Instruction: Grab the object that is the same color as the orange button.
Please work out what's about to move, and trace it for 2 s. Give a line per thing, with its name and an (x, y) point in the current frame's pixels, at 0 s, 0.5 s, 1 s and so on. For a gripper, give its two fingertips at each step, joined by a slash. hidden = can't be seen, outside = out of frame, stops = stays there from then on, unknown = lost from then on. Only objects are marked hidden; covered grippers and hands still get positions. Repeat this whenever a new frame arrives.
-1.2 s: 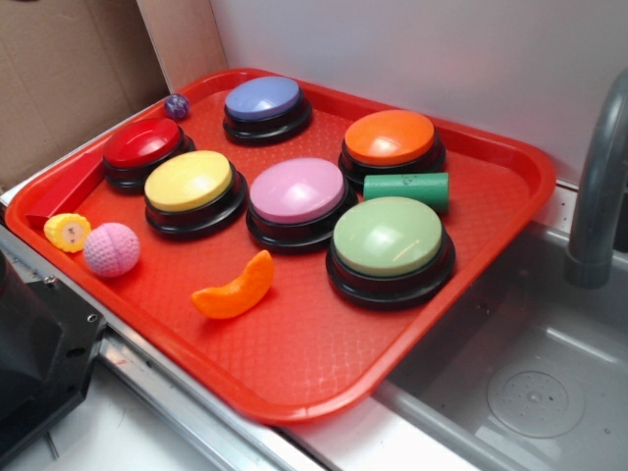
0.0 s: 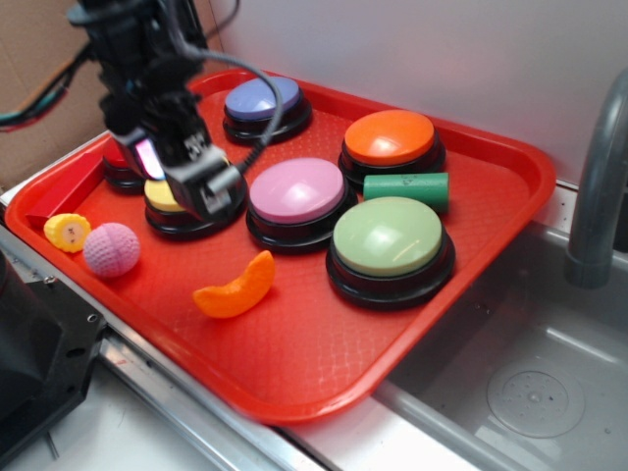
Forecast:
orange fruit slice: (237, 290) (237, 290) (232, 267) (226, 238) (222, 221)
robot's right gripper: (170, 171)/(214, 200) (228, 267)/(271, 305) (238, 303)/(280, 338) (235, 300)/(259, 318) (217, 179)/(239, 192)

